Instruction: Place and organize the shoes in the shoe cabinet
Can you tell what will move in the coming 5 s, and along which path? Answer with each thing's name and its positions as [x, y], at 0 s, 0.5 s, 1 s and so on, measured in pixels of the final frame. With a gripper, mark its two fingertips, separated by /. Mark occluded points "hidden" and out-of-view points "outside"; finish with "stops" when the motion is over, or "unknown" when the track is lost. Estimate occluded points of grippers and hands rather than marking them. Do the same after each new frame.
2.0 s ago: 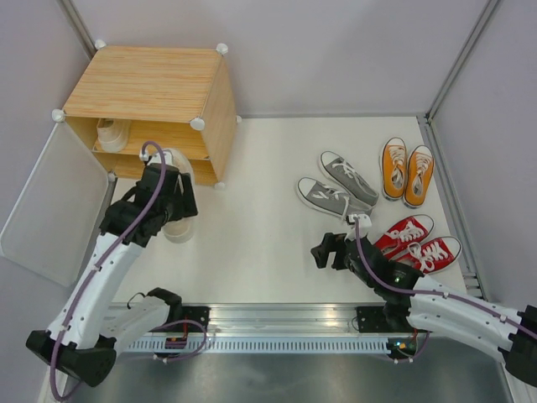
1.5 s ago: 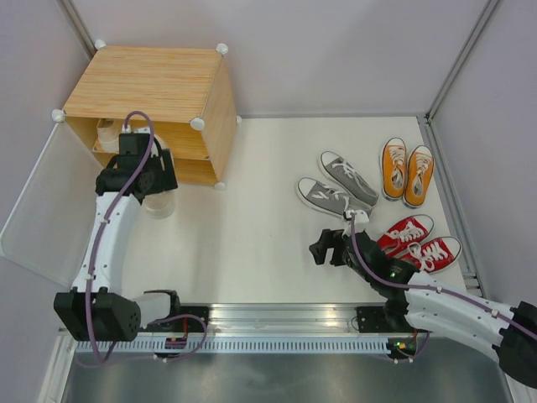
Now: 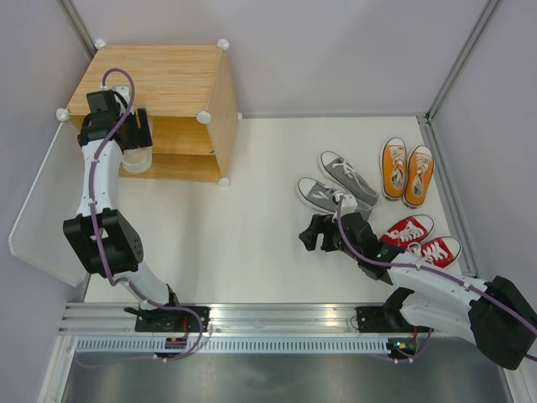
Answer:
robot's left gripper: [125, 144]/[149, 141] [126, 145]/[150, 142] [125, 149]/[149, 144] [131, 153]/[154, 148] [128, 152]/[153, 147] [125, 145]/[151, 140] [125, 142]/[149, 137] [125, 139]/[149, 135] [124, 140]/[150, 136] stops

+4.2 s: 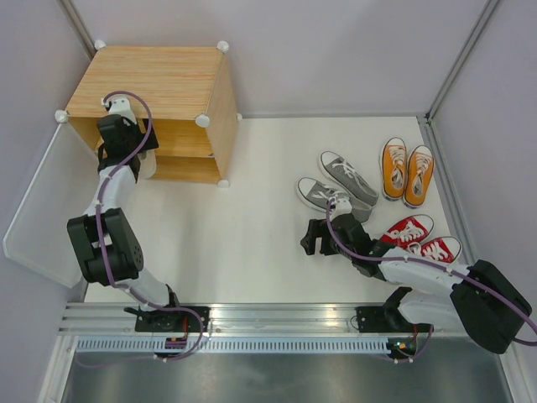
white sneaker: [143, 139] [143, 139] [142, 141] [142, 142] [142, 142] [143, 142] [143, 142] [144, 140] [145, 134] [146, 131] [145, 128]
robot's left gripper: [123, 139]/[151, 134] [122, 141]/[150, 135] [125, 145]/[153, 138] [126, 150]/[153, 143] [127, 152]/[155, 145] [127, 147]/[155, 140] [117, 147]/[146, 139] [127, 155]/[156, 149] [131, 157]/[162, 154] [130, 159]/[160, 158] [131, 158]/[154, 157]

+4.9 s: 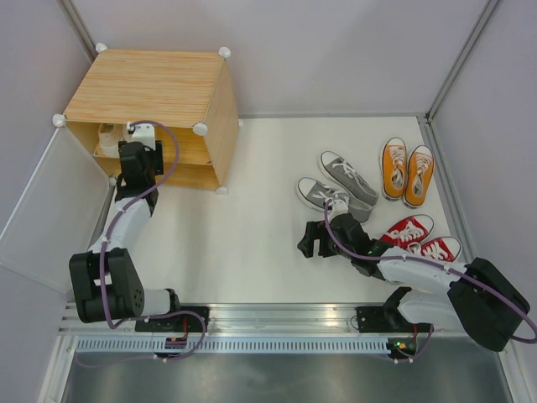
robot's left gripper: [132, 158]/[153, 157] [133, 154]/[155, 154] [130, 149]/[153, 146] [130, 149]/[151, 144] [130, 146]/[150, 141] [131, 142]/[151, 137] [109, 143]/[135, 133] [94, 145]/[123, 132] [134, 150]/[163, 144] [161, 137]/[186, 139] [154, 128]/[179, 132]

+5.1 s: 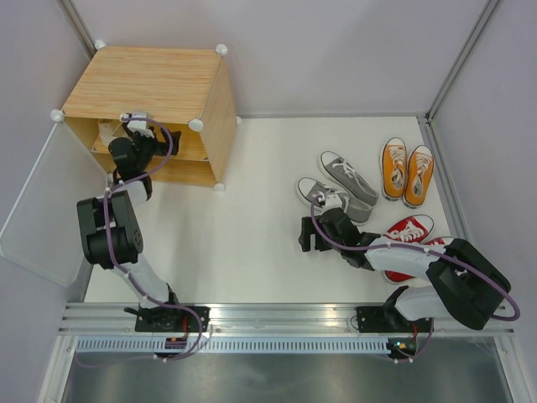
robot's left gripper: [154, 127]/[179, 132] [144, 124]/[169, 128] [149, 127]/[173, 129] [153, 140]/[177, 138] [149, 124]/[174, 121] [154, 121]/[178, 118] [167, 140]/[191, 139] [121, 160]/[146, 150] [103, 172]/[114, 163] [102, 167]/[111, 159] [108, 161]/[118, 153]

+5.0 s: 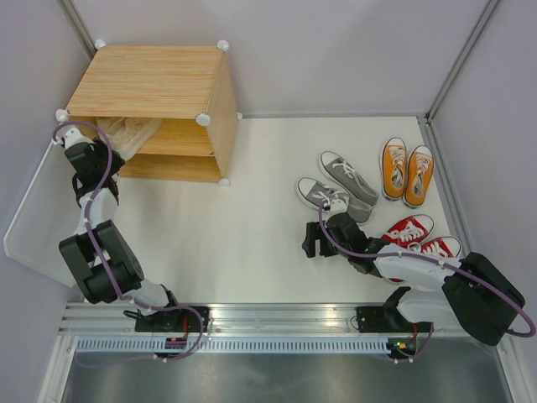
white sneaker: [137, 128] [139, 126] [142, 123] [145, 119] [146, 115] stops
gray sneaker: [332, 201] [332, 201] [332, 201] [332, 201] [332, 201] [332, 201] [332, 201] [332, 201] [332, 201] [331, 202] [320, 209]
robot's left gripper: [108, 161]/[118, 153] [114, 151]/[123, 145] [119, 145]/[128, 140] [130, 141]/[139, 137] [131, 138]/[140, 133] [133, 142]/[147, 134] [135, 148]/[152, 137] [221, 186]/[241, 191] [214, 185]/[236, 193] [210, 184]/[233, 193] [207, 183]/[231, 192]
robot's right gripper: [304, 245]/[325, 240] [304, 245]/[325, 240] [303, 245]/[324, 240] [302, 245]/[324, 240] [302, 243]/[323, 239] [302, 243]/[323, 238] [302, 241]/[323, 237] [316, 209]/[329, 207] [349, 199]/[370, 201] [360, 203]/[372, 205] [343, 222]/[343, 222]

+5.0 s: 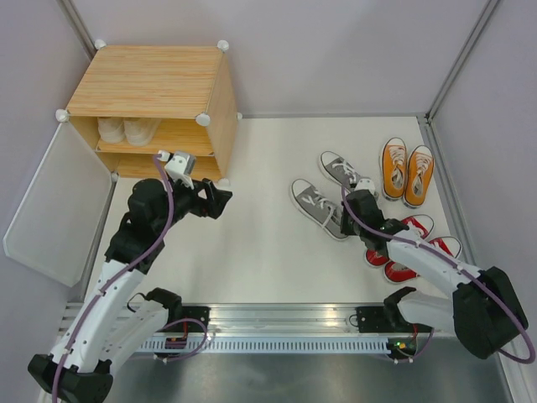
gray sneaker: [320, 209] [269, 238] [256, 245] [251, 236] [243, 223] [236, 217] stops
robot's left gripper: [207, 183]/[231, 192] [199, 181]/[225, 189] [195, 182]/[222, 188] [179, 180]/[209, 185] [179, 180]/[209, 184] [175, 179]/[206, 183] [180, 182]/[210, 184] [200, 200]/[225, 194] [223, 235]/[250, 229] [225, 238]/[251, 232] [229, 232]/[256, 227]
robot's right gripper: [343, 222]/[343, 222] [283, 253]/[283, 253] [266, 242]/[288, 235] [254, 248]/[271, 236] [257, 235]/[257, 235] [237, 216]/[246, 218] [240, 197]/[262, 204] [301, 207]/[321, 214] [315, 211]/[337, 217] [321, 216]/[343, 220] [324, 217]/[346, 221]

